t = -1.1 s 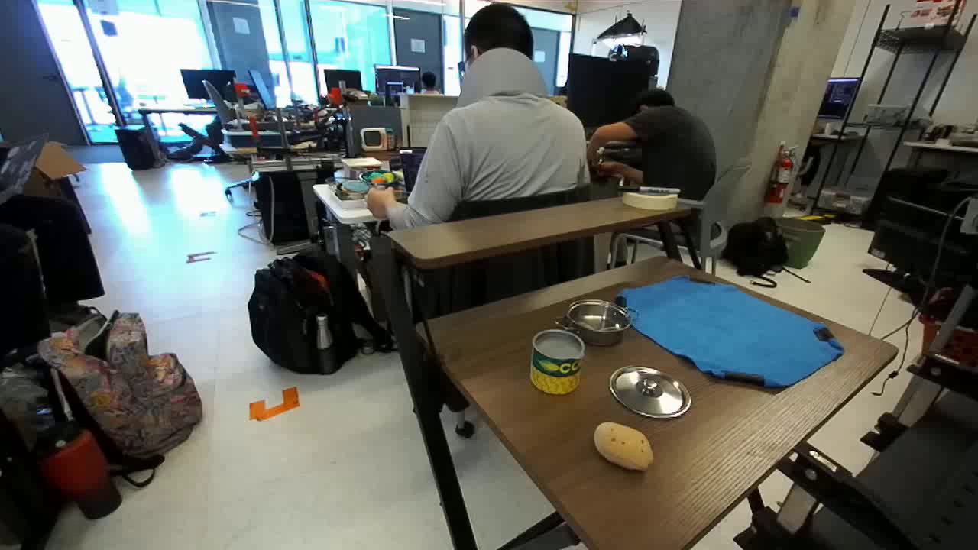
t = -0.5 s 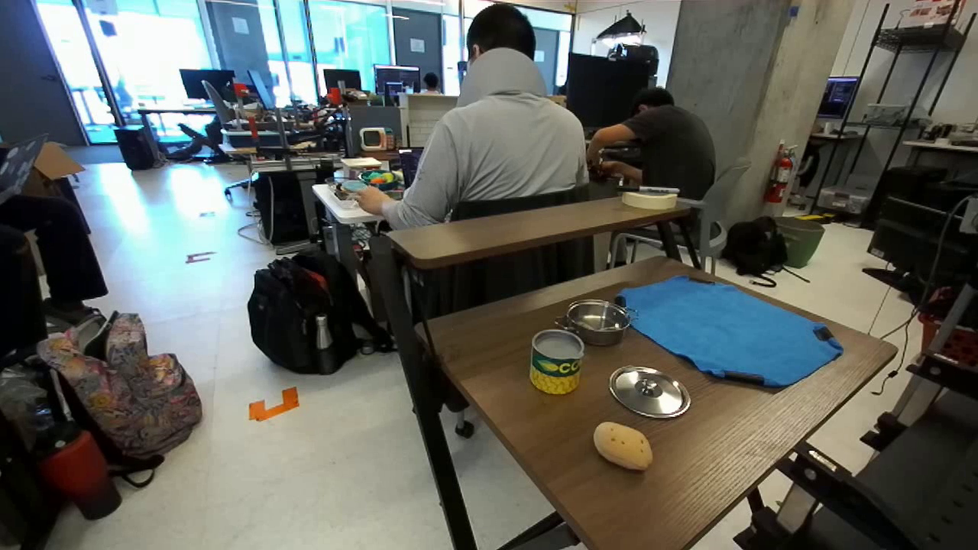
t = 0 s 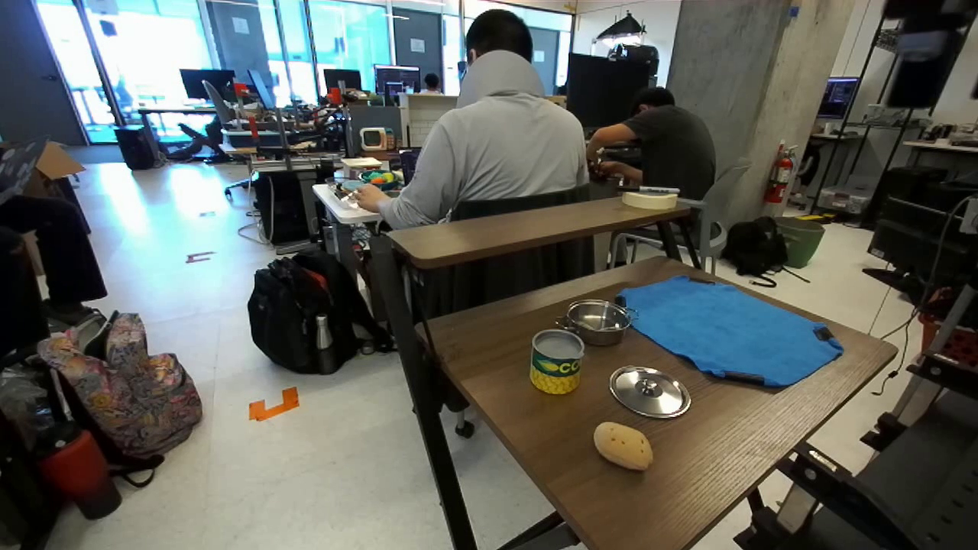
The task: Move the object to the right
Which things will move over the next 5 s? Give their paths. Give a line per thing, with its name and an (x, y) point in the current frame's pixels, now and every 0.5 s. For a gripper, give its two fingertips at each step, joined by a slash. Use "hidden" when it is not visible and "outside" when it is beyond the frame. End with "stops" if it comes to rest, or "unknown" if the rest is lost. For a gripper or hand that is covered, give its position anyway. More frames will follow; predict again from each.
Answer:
yellow and green corn can: (556, 362) (556, 362) (556, 362) (556, 362) (556, 362) (556, 362) (556, 362) (556, 362) (561, 352) (581, 323) (654, 249)
gripper: outside/(915, 101) (757, 163)/(702, 190) (698, 200)/(651, 231) (689, 221)/(641, 247) (661, 272)/(611, 290) (616, 301)/(565, 321) (590, 326)/(537, 346) (582, 340)/(530, 360) (572, 351)/(534, 366) (597, 312)/(560, 326) (671, 242)/(635, 250)

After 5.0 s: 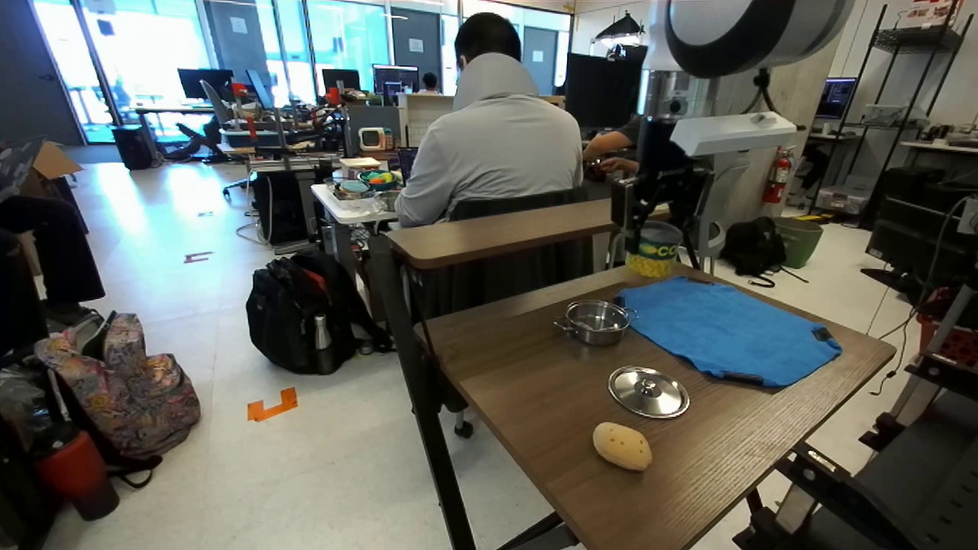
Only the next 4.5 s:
yellow and green corn can: (654, 249) (721, 249) (772, 275) (775, 304) (752, 309) (722, 312) (690, 325) (665, 337) (657, 341) (656, 341)
gripper: (671, 242)/(635, 250) (745, 241)/(709, 248) (794, 273)/(759, 280) (792, 300)/(759, 312) (764, 299)/(734, 315) (735, 300)/(706, 317) (701, 311)/(673, 329) (676, 327)/(648, 345) (671, 326)/(642, 344) (673, 323)/(635, 347)

